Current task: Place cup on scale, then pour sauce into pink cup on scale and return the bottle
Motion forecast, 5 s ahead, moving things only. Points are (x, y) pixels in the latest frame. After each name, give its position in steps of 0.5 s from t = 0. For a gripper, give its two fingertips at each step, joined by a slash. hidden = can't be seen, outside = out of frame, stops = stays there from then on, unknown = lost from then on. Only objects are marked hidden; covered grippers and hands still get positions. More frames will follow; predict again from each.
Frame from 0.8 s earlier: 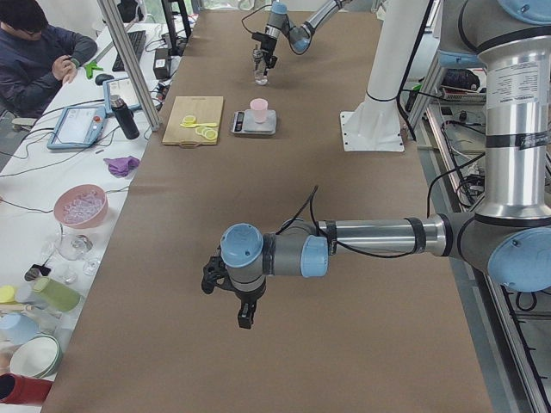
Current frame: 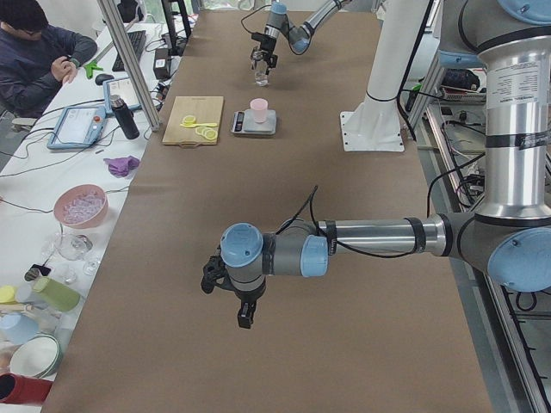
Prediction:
robot's left gripper: (249, 321)/(257, 290) (249, 321)/(257, 289) (250, 321)/(258, 290) (250, 321)/(258, 290) (253, 323)/(260, 291) (253, 323)/(260, 291) (252, 323)/(259, 291) (251, 322)/(259, 291) (250, 322)/(258, 291) (251, 318)/(259, 287) (253, 309)/(261, 278)
robot's right gripper: (271, 81)/(259, 76) (276, 77)/(263, 72) (280, 69)/(269, 63) (272, 52)/(265, 45) (269, 36)/(267, 29) (268, 29)/(269, 22) (263, 24)/(265, 19) (261, 17)/(264, 12) (273, 7)/outside (278, 11)/(280, 4) (276, 14)/(278, 6)

